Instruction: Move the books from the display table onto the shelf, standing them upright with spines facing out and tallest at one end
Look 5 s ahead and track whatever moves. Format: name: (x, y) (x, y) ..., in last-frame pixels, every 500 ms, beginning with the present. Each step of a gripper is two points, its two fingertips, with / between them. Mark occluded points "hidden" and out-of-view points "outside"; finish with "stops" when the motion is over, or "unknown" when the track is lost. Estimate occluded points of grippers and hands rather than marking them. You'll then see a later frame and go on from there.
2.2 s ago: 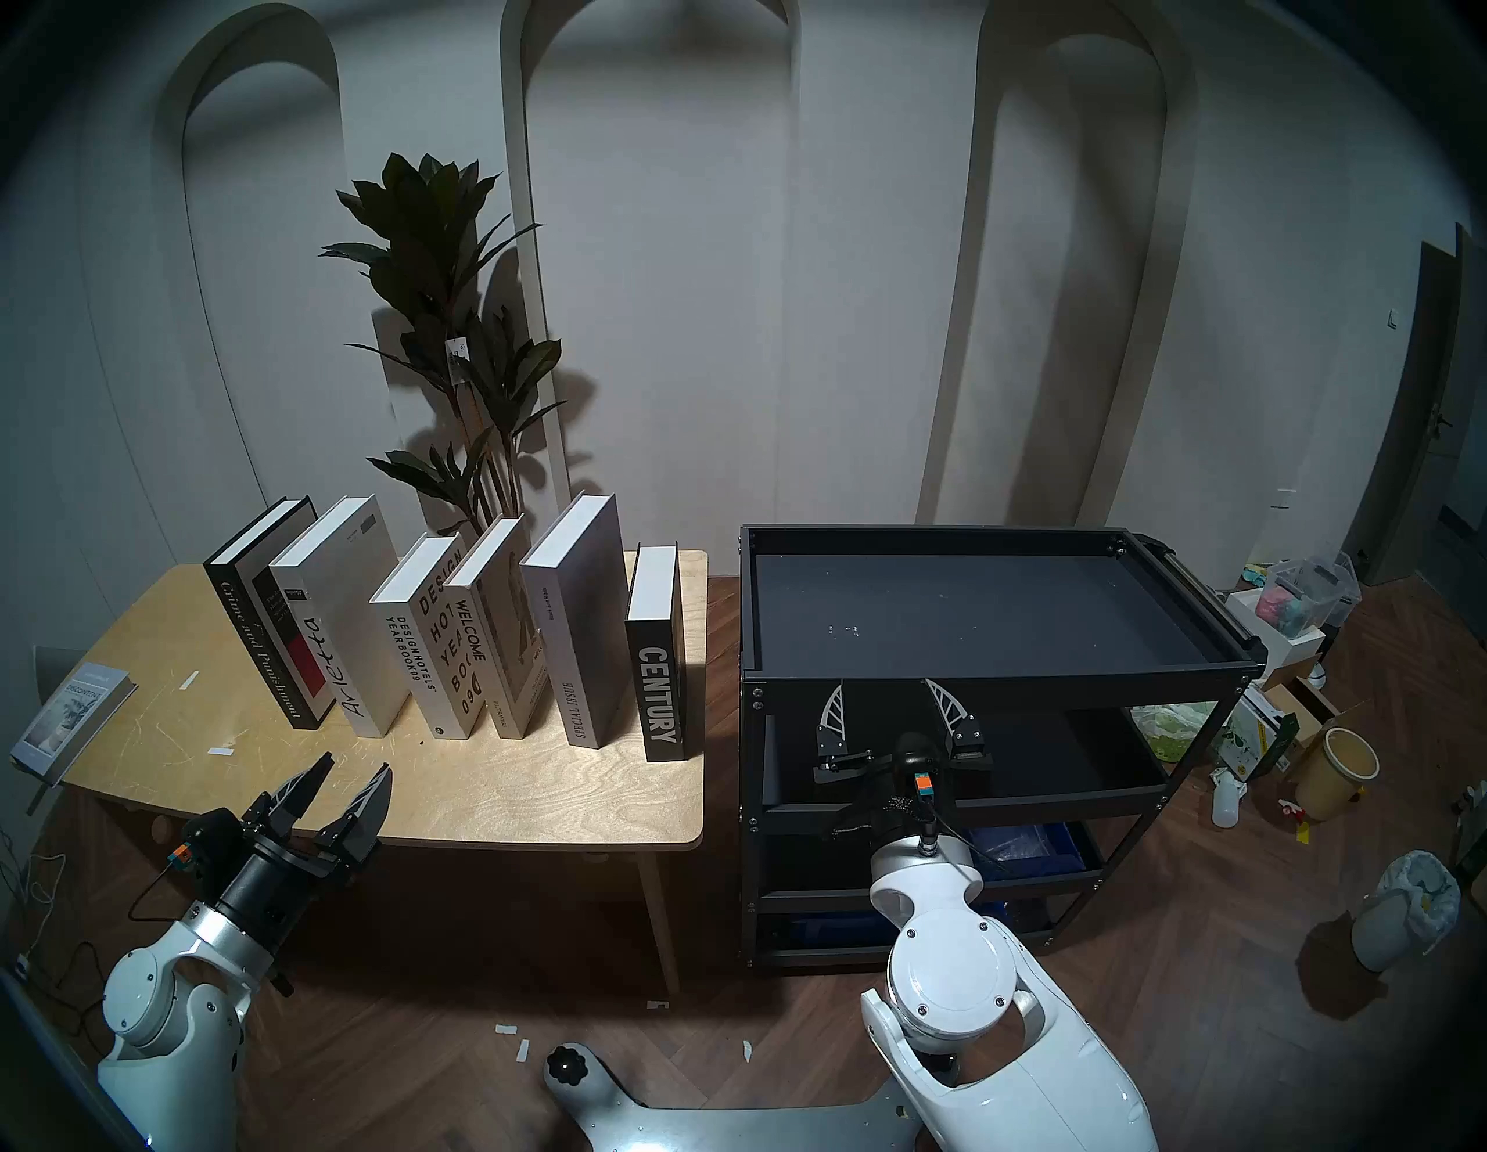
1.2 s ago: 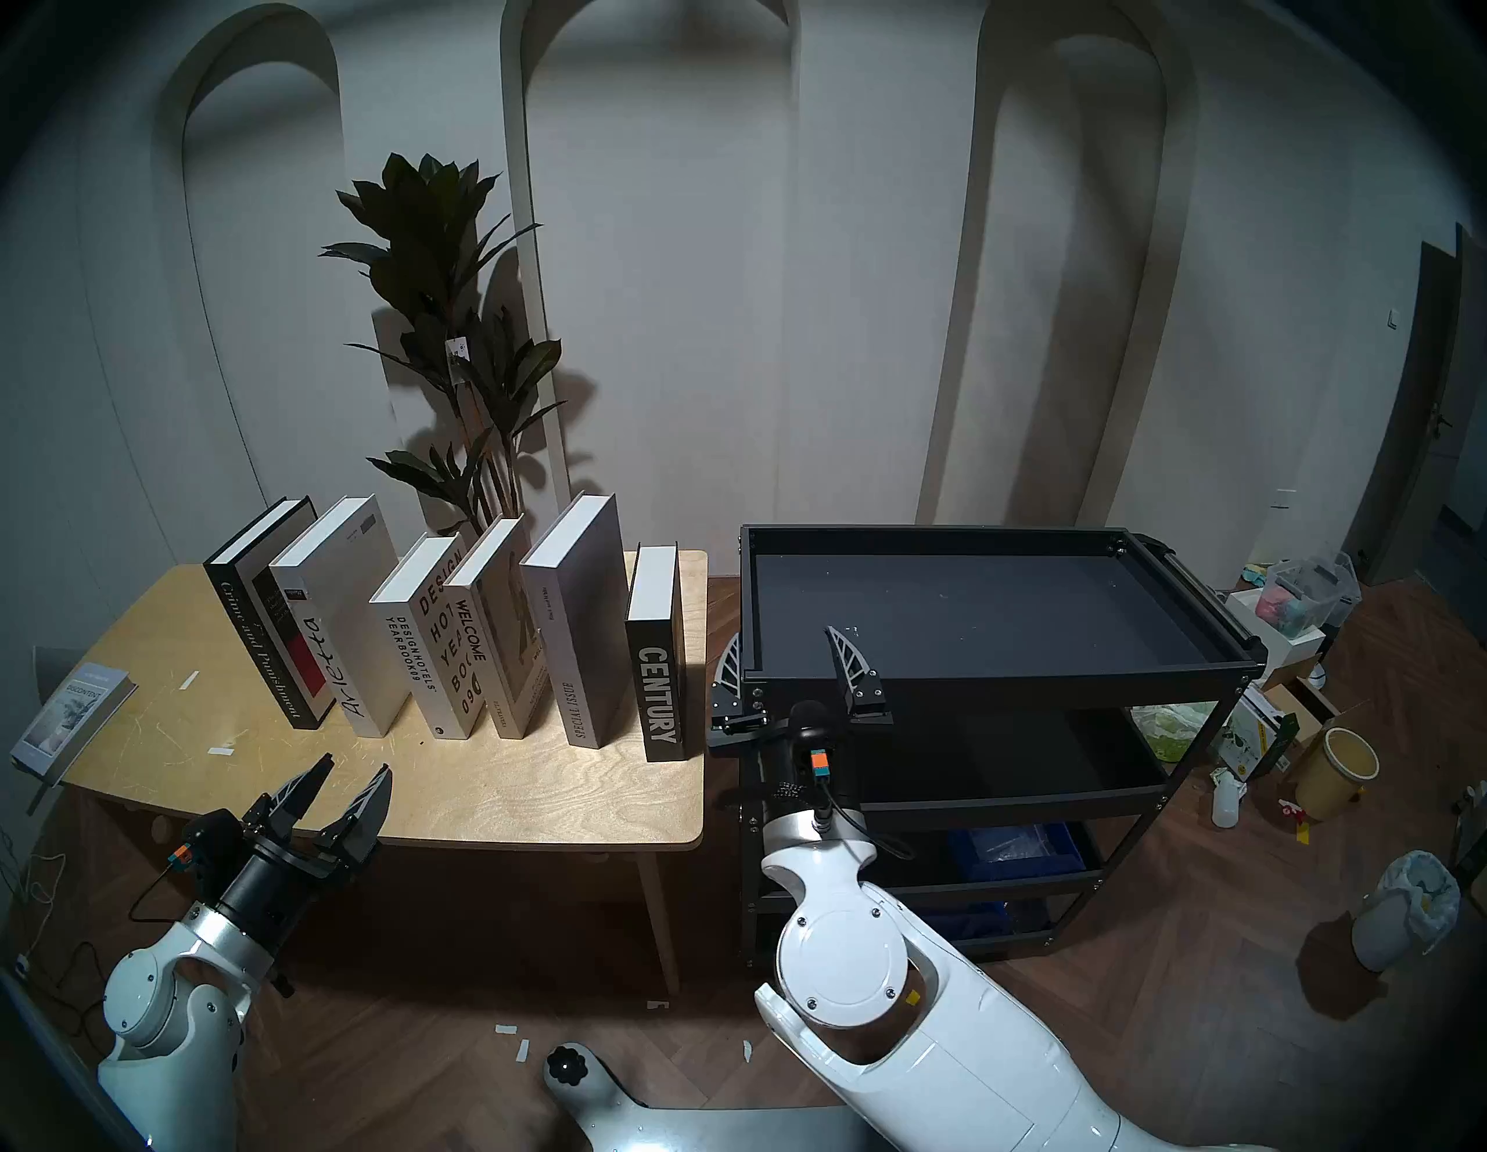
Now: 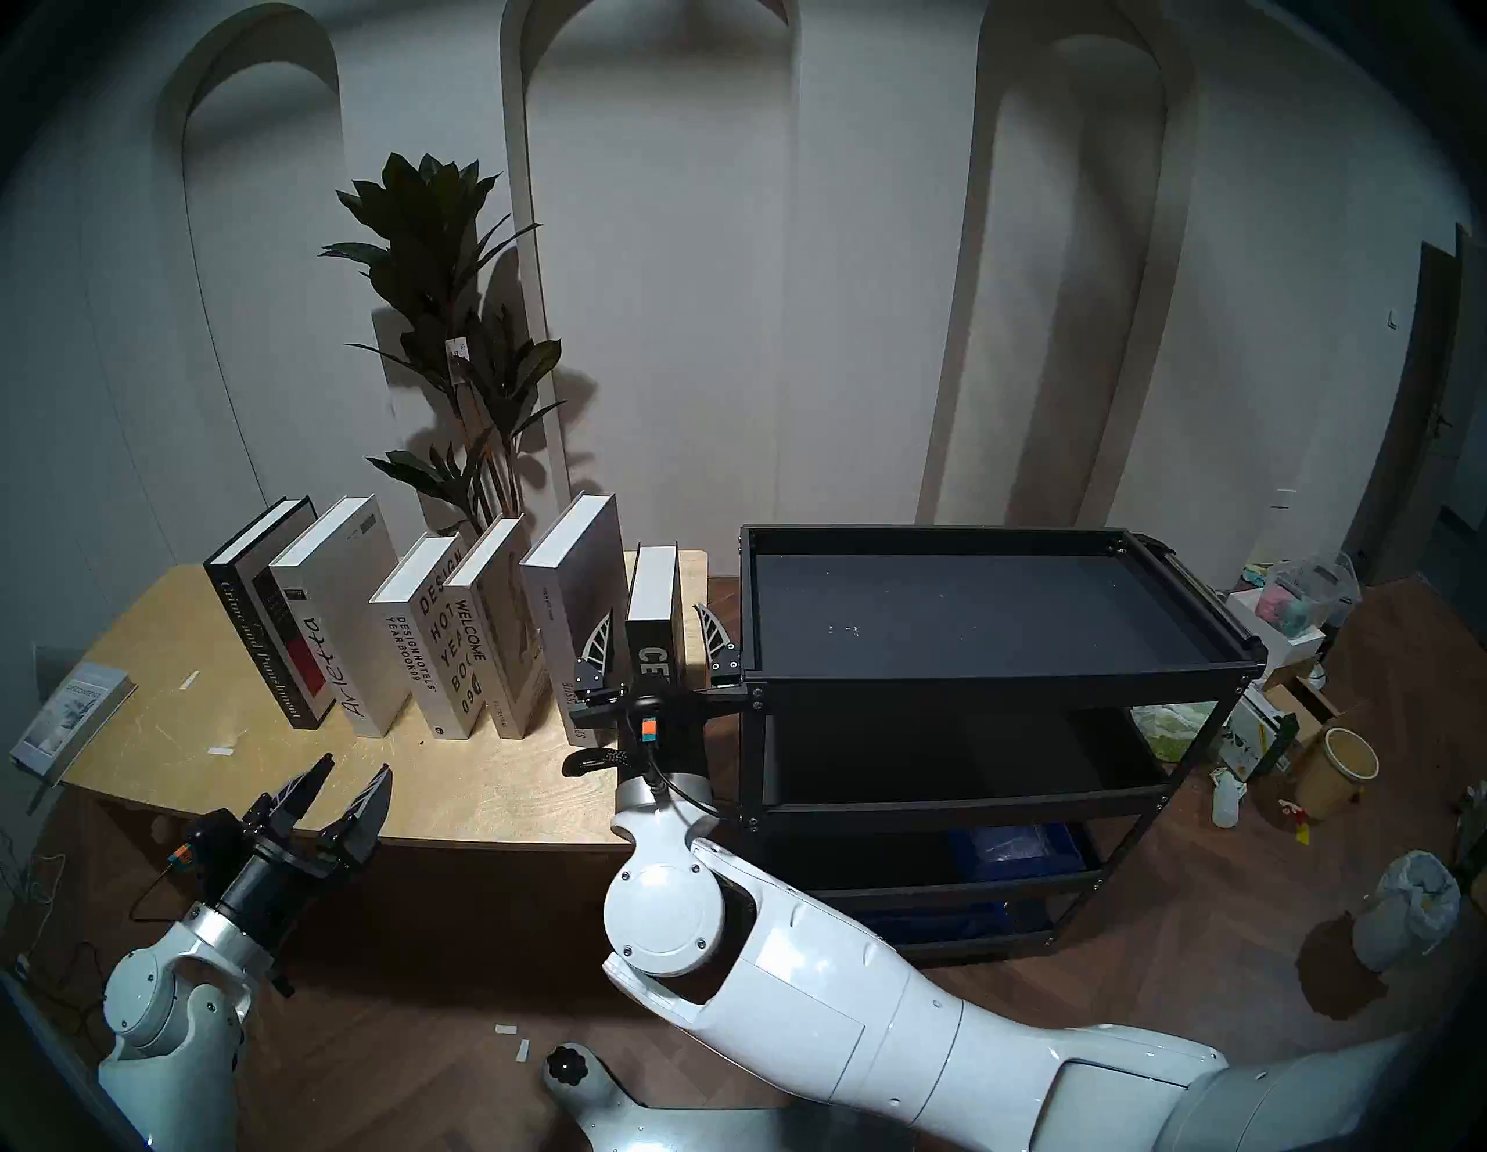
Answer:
black CENTURY book: (658, 653) (658, 653) (663, 638) (669, 619) (675, 601) (743, 528) (879, 464) (1035, 421) (1154, 415) (1205, 437) (1241, 464)
robot's right gripper: (688, 610)/(604, 618) (694, 615)/(615, 614) (684, 613)/(607, 614) (675, 610)/(635, 610) (678, 581)/(644, 579) (749, 513)/(712, 508) (879, 444)/(841, 434) (1047, 397)/(1009, 386) (1175, 381)/(1138, 370) (1239, 405)/(1203, 398) (1255, 425)/(1220, 424)

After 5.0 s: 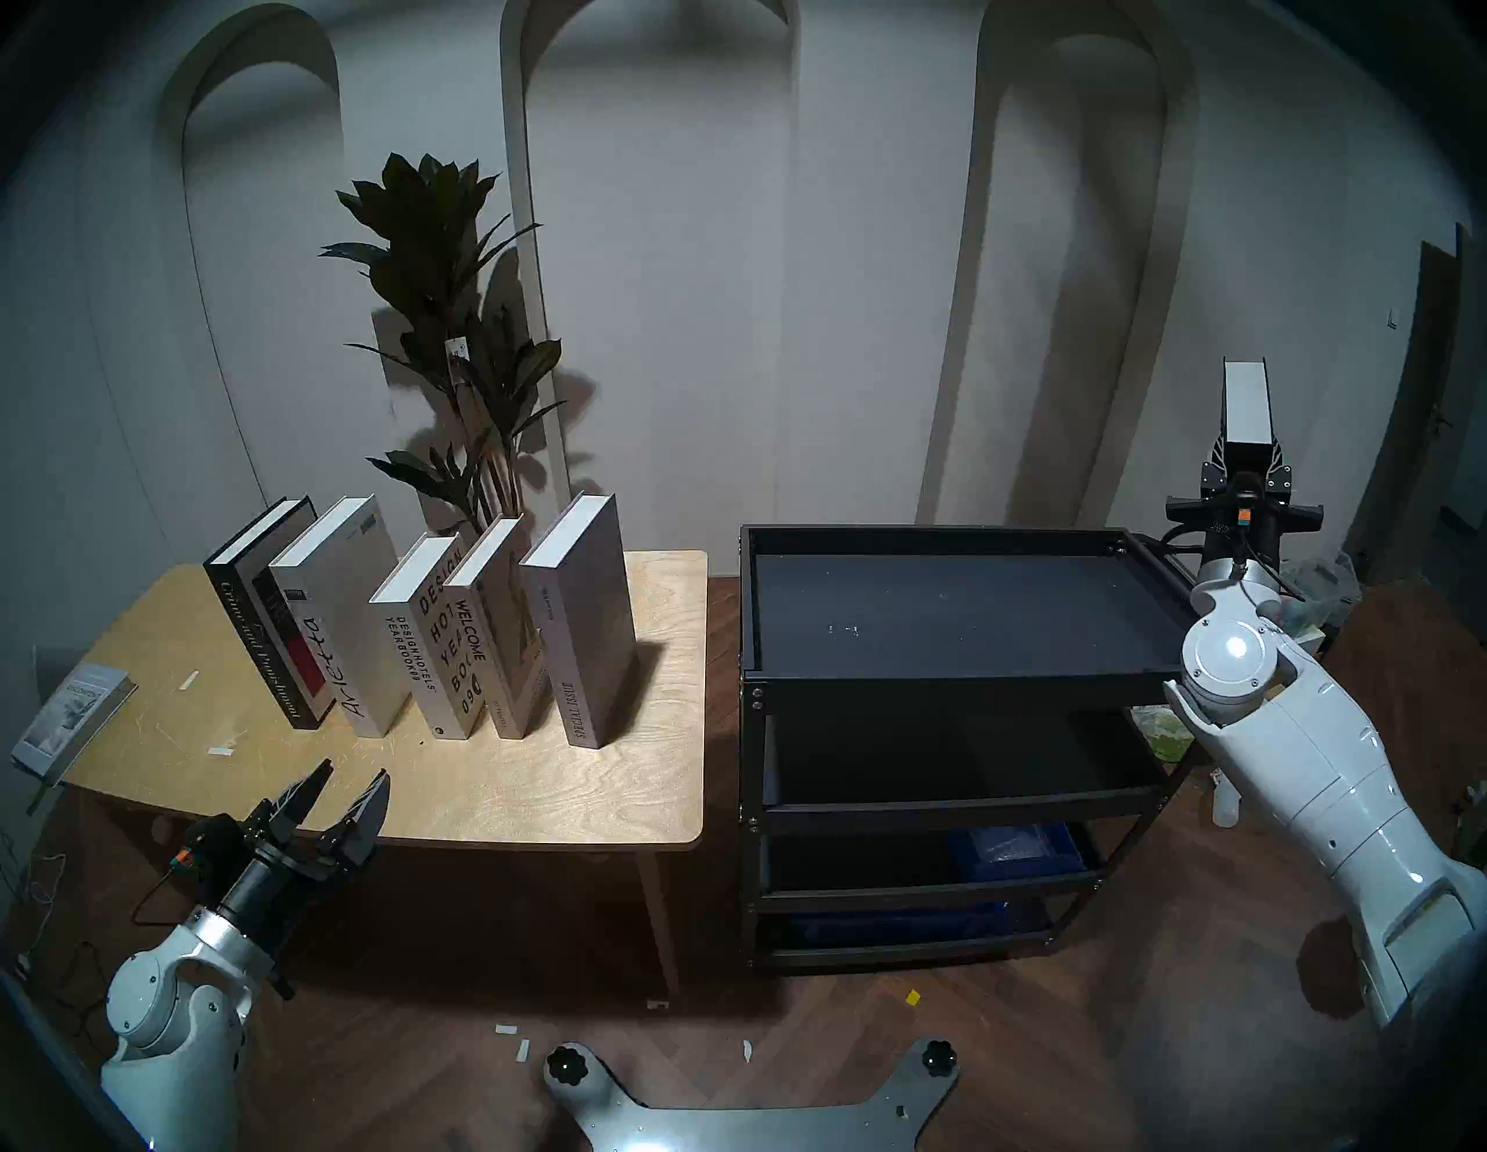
black CENTURY book: (1241, 464) (1233, 484) (1225, 503) (1231, 515) (1219, 525) (1215, 529) (1225, 528) (1229, 528) (1211, 535) (1220, 550) (1211, 560)
robot's right gripper: (1255, 425)/(1220, 424) (1241, 436)/(1206, 442) (1222, 455)/(1189, 465) (1264, 470)/(1233, 475) (1262, 462)/(1235, 463) (1233, 484)/(1210, 482) (1257, 467)/(1238, 466) (1267, 462)/(1244, 464) (1245, 479)/(1221, 482) (1260, 503)/(1237, 505) (1267, 531)/(1244, 533)

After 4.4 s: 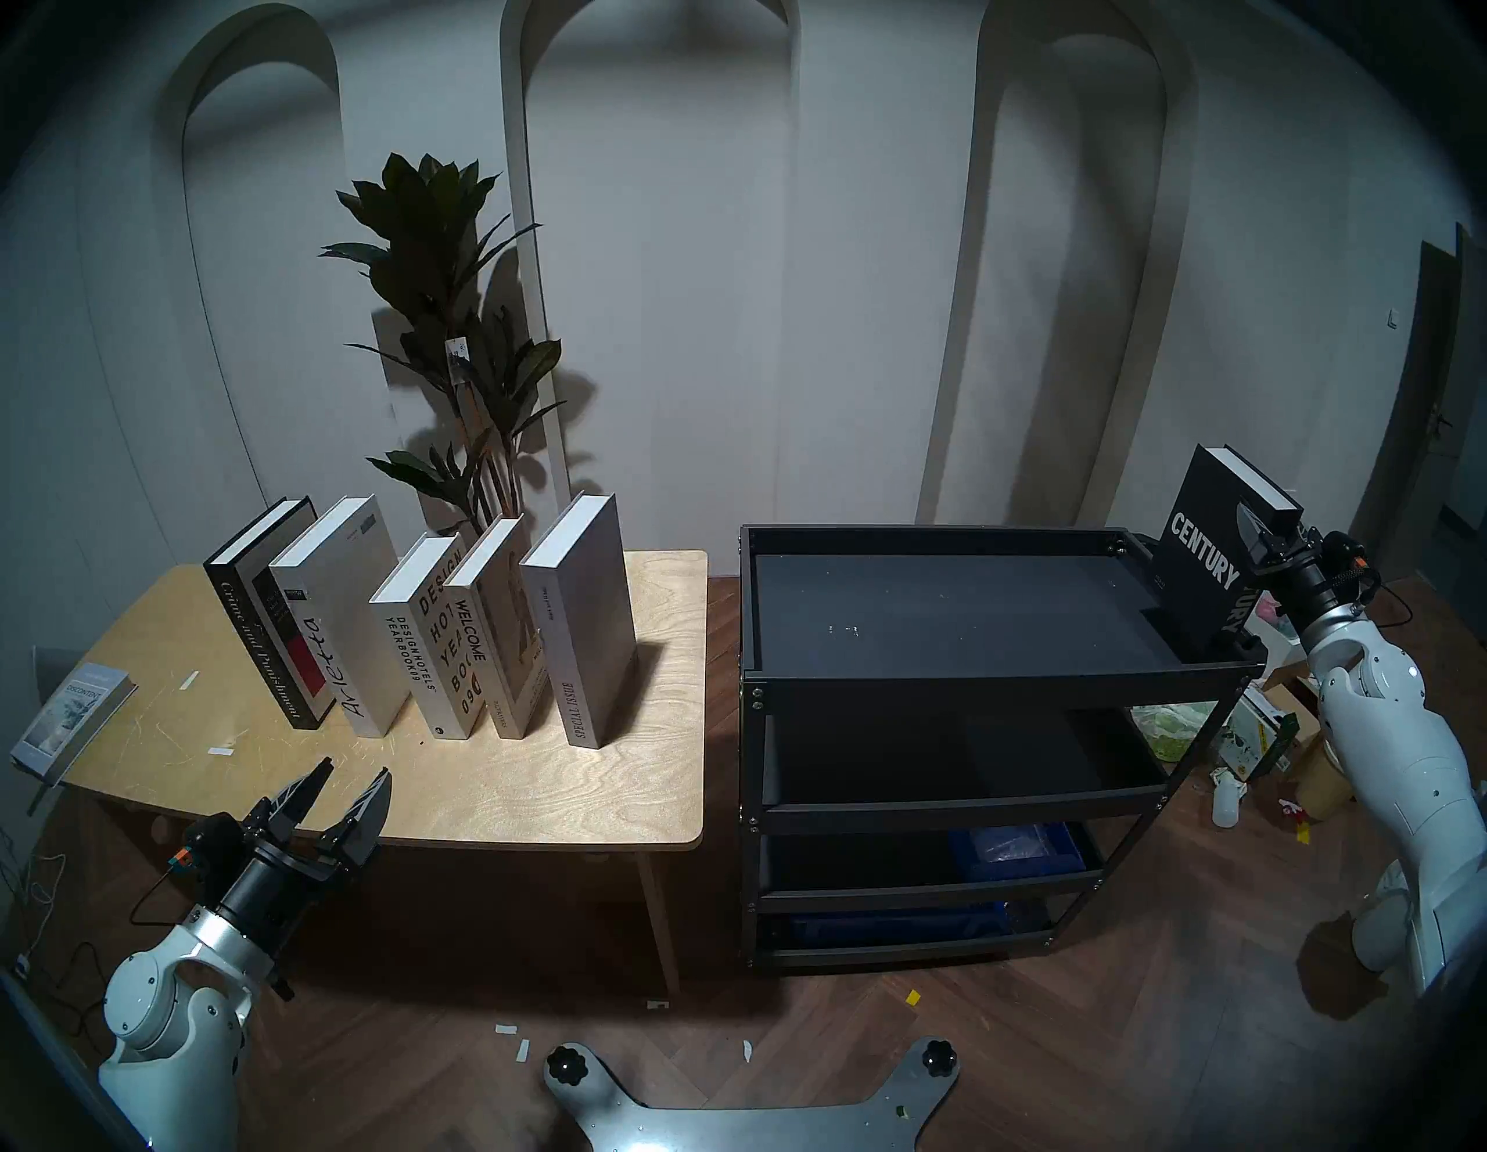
black CENTURY book: (1222, 548) (1213, 558) (1204, 568) stops
robot's left gripper: (326, 773)/(381, 780) (326, 772)/(381, 780) (326, 772)/(381, 780) (326, 772)/(381, 779) (326, 772)/(381, 779) (326, 771)/(381, 778) (326, 770)/(381, 778) (324, 769)/(378, 776) (307, 769)/(362, 776) (293, 773)/(347, 782) (279, 765)/(332, 775)
robot's right gripper: (1258, 495)/(1235, 497) (1266, 530)/(1244, 532) (1281, 531)/(1240, 534) (1291, 530)/(1239, 532) (1284, 500)/(1232, 502) (1247, 417)/(1193, 421) (1185, 409)/(1130, 407) (1013, 452)/(959, 456) (912, 486)/(850, 490) (845, 537)/(770, 541) (770, 574)/(684, 581)

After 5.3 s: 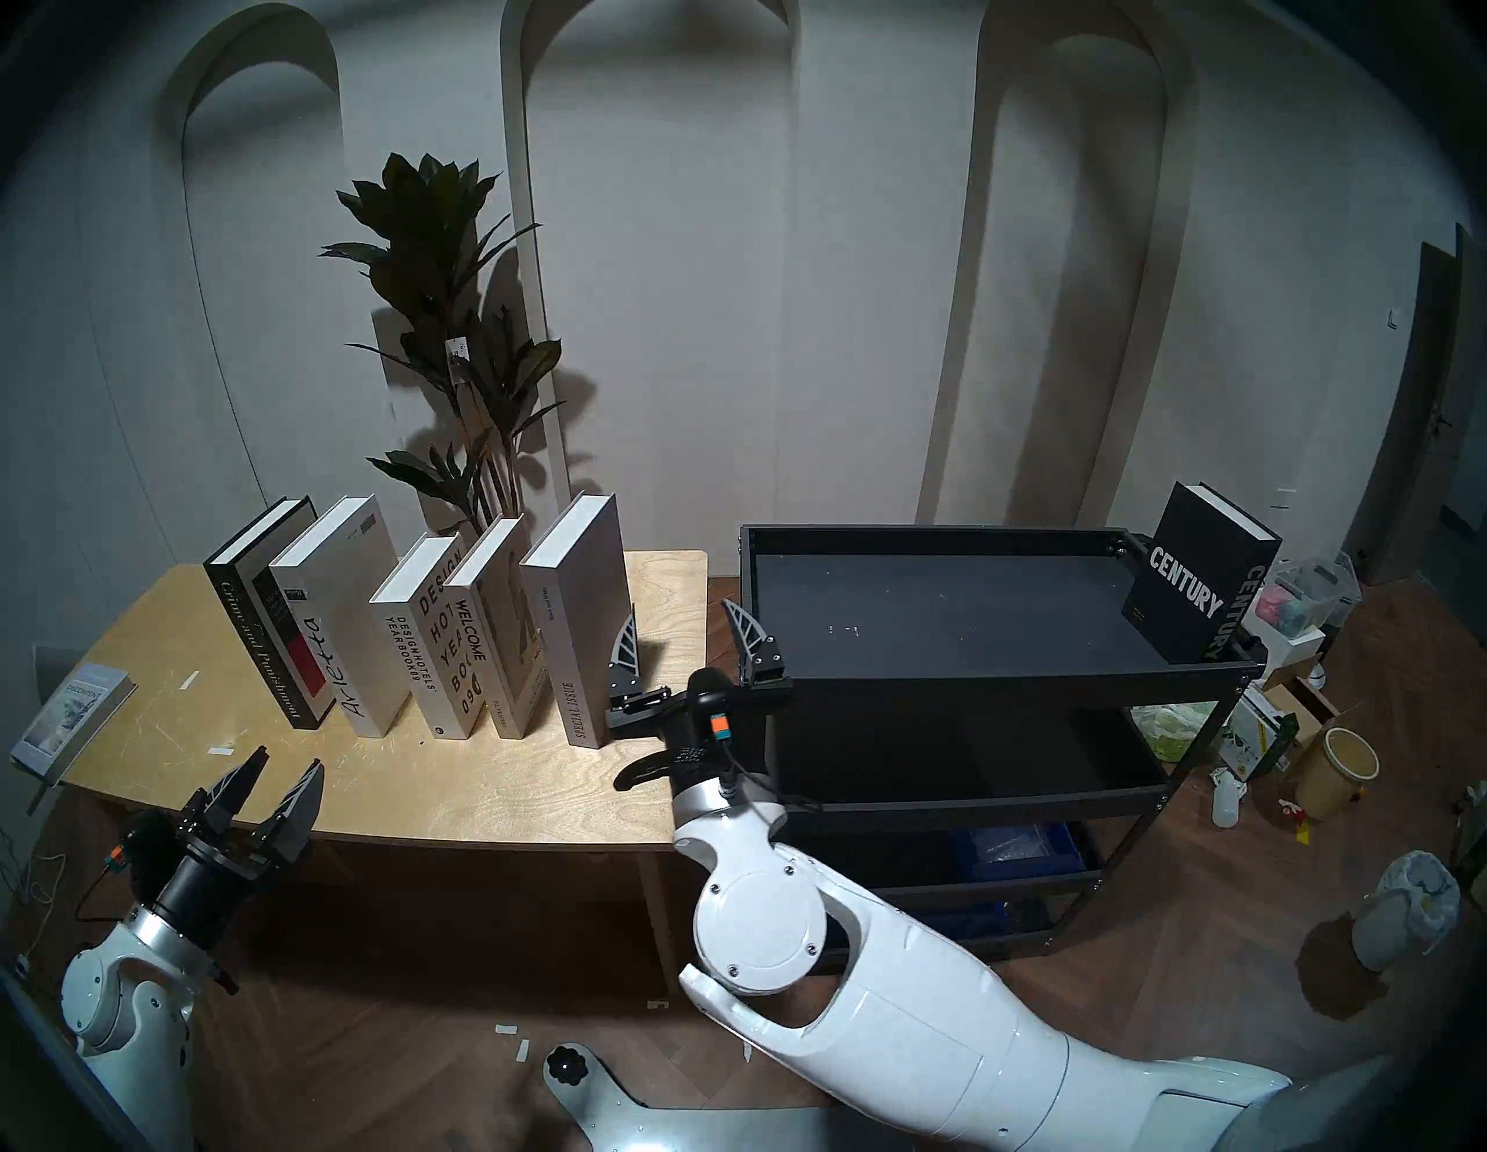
robot's left gripper: (261, 762)/(313, 772) (247, 778)/(299, 788) (253, 773)/(304, 786) (351, 734)/(400, 752) (425, 718)/(476, 732) (408, 703)/(475, 723) (374, 695)/(447, 704) (365, 688)/(435, 692) (355, 656)/(422, 660) (368, 631)/(432, 635) (362, 612)/(423, 616)
robot's right gripper: (717, 604)/(631, 618) (656, 612)/(566, 626) (696, 602)/(604, 603) (790, 617)/(706, 622) (803, 620)/(722, 633) stops

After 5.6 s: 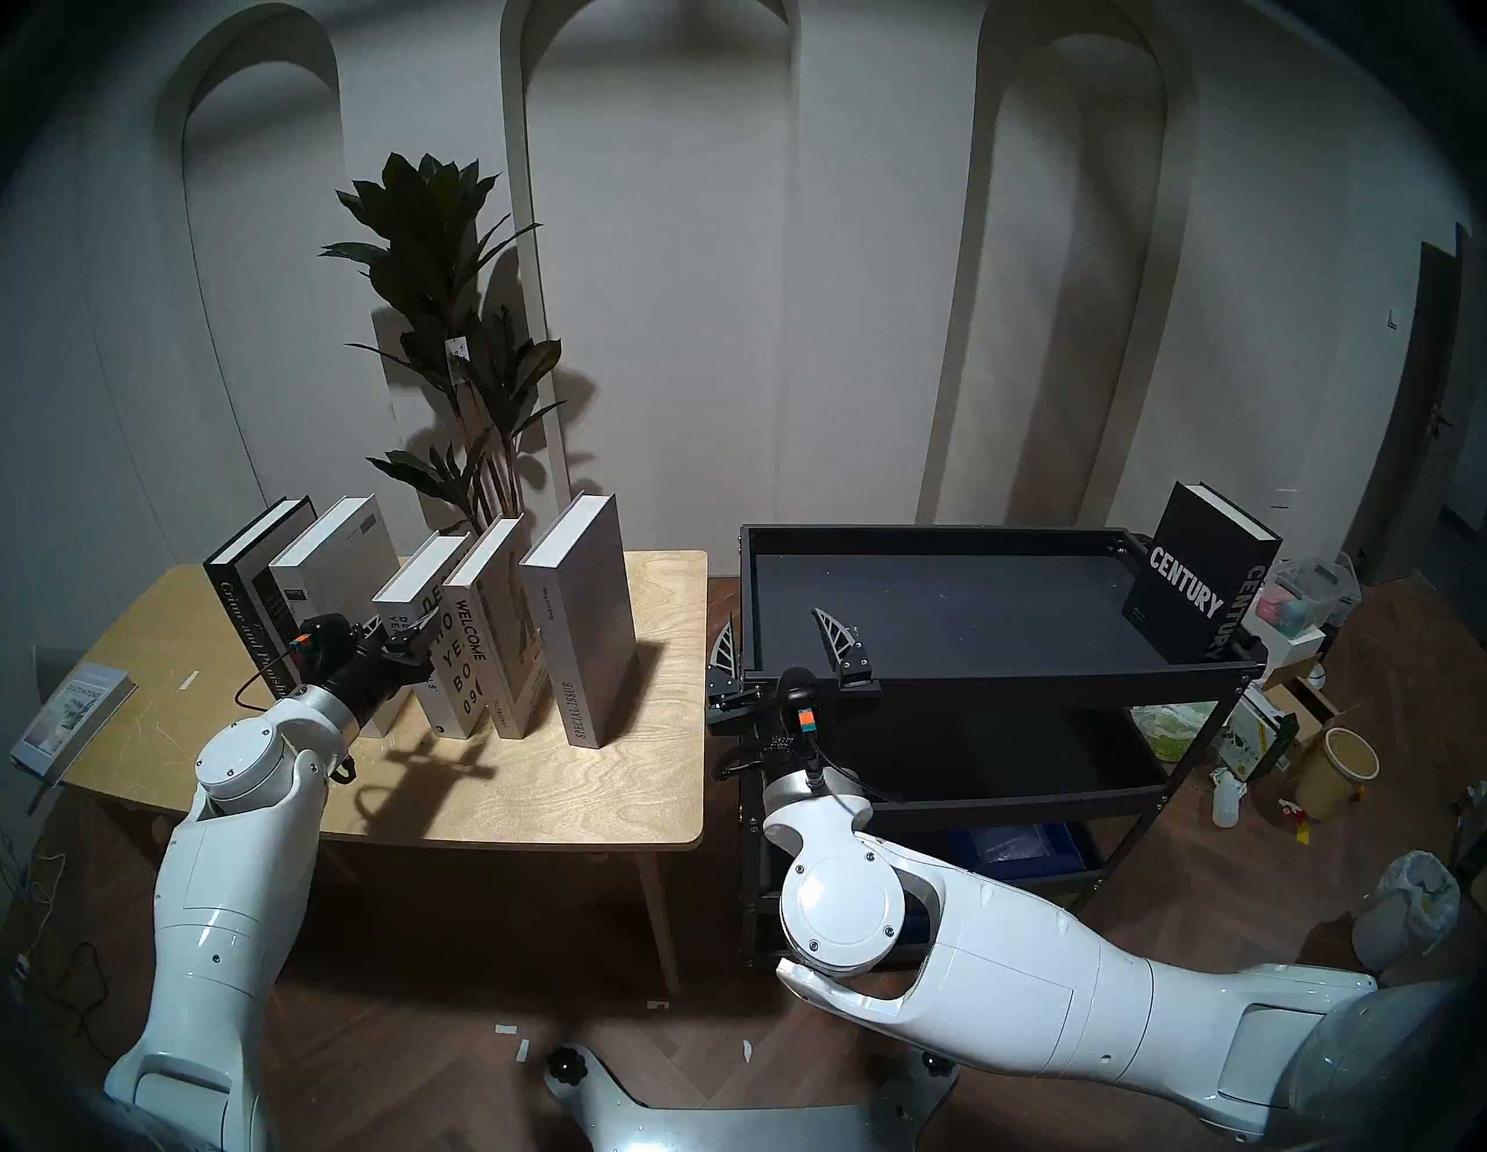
white Design Hotels Yearbook: (435, 634) (431, 624) (423, 606) (413, 575) (405, 532) (395, 478) (370, 398) (370, 344) (377, 297) (384, 251) (425, 243)
robot's left gripper: (387, 610)/(442, 612) (401, 603)/(425, 605) (383, 580)/(409, 584) (373, 546)/(400, 550) (365, 502)/(394, 508) (354, 447)/(384, 456) (323, 374)/(356, 383) (296, 271)/(329, 277) (319, 223)/(350, 220) (287, 200)/(312, 182) (331, 205)/(354, 181)

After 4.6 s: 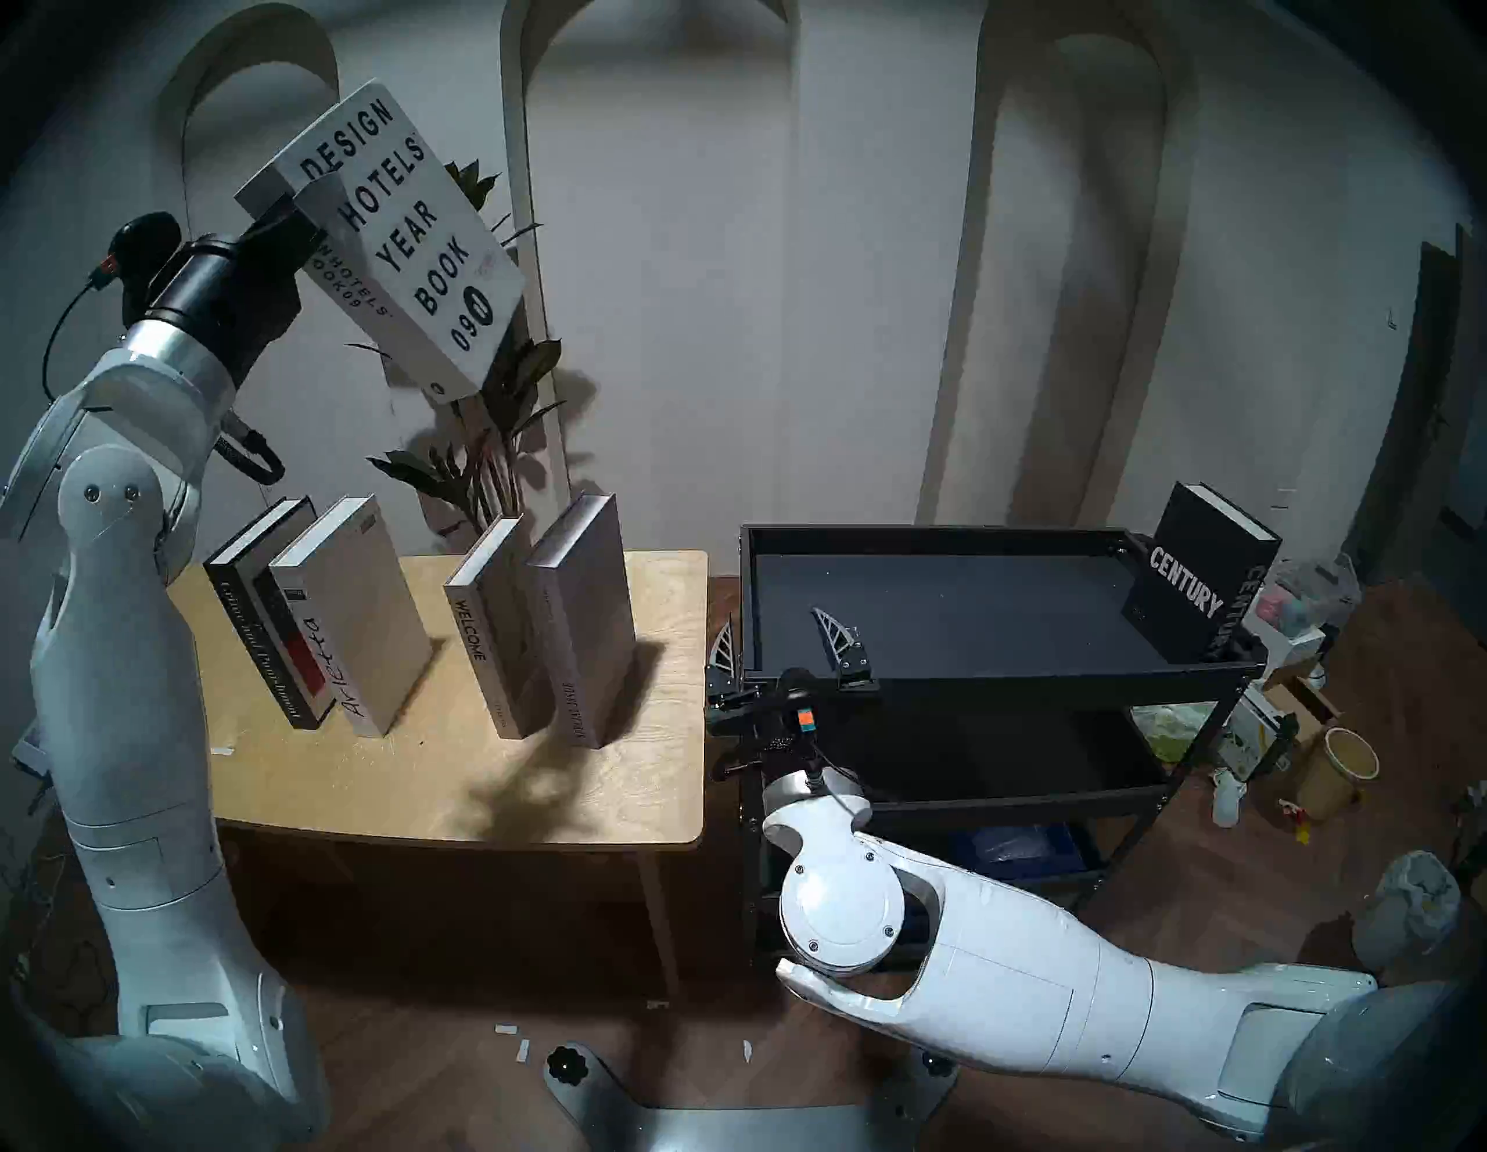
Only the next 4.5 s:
white Design Hotels Yearbook: (386, 242) (435, 244) (429, 255) (424, 267) (418, 279) (432, 286) (440, 284) (457, 284) (476, 285) (553, 290)
robot's left gripper: (290, 199)/(314, 179) (341, 203)/(363, 179) (360, 198)/(381, 172) (319, 223)/(339, 193) (312, 253)/(330, 219) (314, 268)/(330, 233) (329, 268)/(344, 231) (344, 271)/(360, 235) (351, 259)/(367, 217) (259, 215)/(291, 124)
robot's right gripper: (804, 614)/(723, 627) (784, 613)/(703, 630) (686, 507)/(594, 537) (553, 461)/(472, 518) (501, 383)/(438, 445) (467, 319)/(403, 382) (475, 280)/(403, 339) (482, 280)/(408, 338) (476, 308)/(445, 333) (542, 314)/(513, 337)

